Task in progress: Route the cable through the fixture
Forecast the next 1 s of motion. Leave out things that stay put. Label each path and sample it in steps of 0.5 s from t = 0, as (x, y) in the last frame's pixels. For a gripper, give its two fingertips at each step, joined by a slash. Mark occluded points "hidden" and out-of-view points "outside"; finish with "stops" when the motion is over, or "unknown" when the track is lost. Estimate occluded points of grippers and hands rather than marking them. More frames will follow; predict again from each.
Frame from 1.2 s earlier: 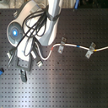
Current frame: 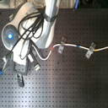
robot's right gripper: (31, 45)/(31, 44) (31, 48)/(31, 47) (32, 50)/(32, 49)

